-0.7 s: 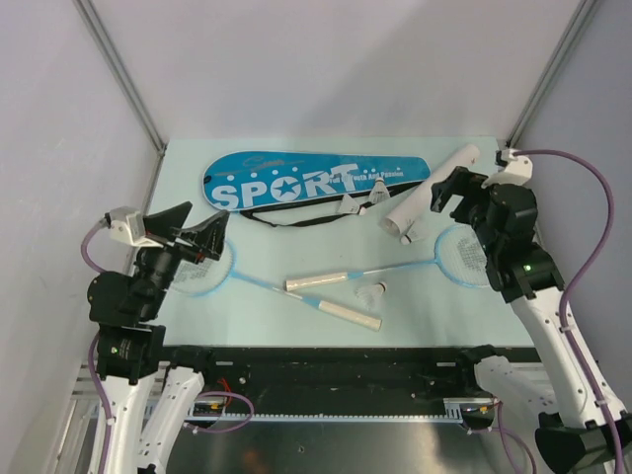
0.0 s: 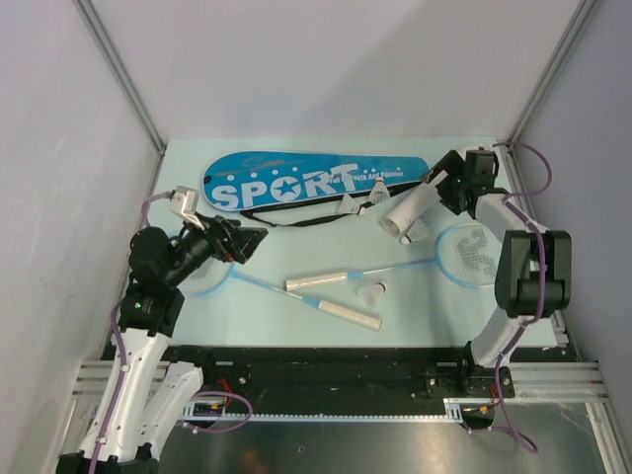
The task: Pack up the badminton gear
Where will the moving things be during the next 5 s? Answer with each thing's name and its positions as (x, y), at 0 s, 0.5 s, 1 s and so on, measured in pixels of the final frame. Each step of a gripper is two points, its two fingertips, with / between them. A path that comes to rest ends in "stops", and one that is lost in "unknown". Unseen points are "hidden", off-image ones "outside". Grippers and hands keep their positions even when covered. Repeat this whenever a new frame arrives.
white shuttlecock tube: (431, 190) (431, 190) (434, 178) (424, 168) (383, 210) (387, 260) (390, 271) (395, 268) (400, 266) (404, 268) (407, 270)
clear plastic tube lid: (390, 226) (391, 225) (395, 220) (383, 192) (330, 160) (322, 230) (323, 243) (330, 239) (337, 240) (344, 248) (327, 234)
robot's left gripper: (240, 221)/(264, 228) (244, 228)/(267, 236) (244, 228)/(267, 236) (249, 228)/(270, 235) (280, 212)/(293, 222) (311, 214)/(318, 219) (325, 233)/(331, 237) (334, 246)/(337, 248) (344, 250)/(344, 250) (353, 262)/(353, 262) (337, 249)/(337, 249)
robot's right gripper: (422, 178)/(441, 199) (432, 167)/(447, 191) (440, 166)/(451, 181) (436, 102)/(457, 107) (366, 213)/(383, 192) (373, 275)/(386, 252) (371, 277)/(385, 254) (374, 276)/(388, 254) (379, 274)/(394, 252) (364, 269)/(382, 244) (367, 271)/(385, 248)

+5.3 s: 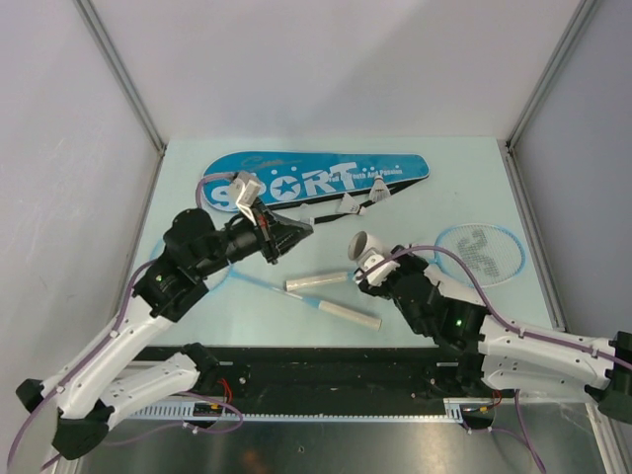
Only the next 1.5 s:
white shuttlecock tube: (413, 274) (444, 263) stops
robot's left gripper: (314, 227)/(314, 227) (307, 248)/(307, 248) (300, 245)/(323, 249) (350, 293)/(366, 291)
robot's right gripper: (379, 266)/(399, 246) (419, 249)/(450, 238) (414, 253)/(444, 241) (413, 255)/(443, 242)

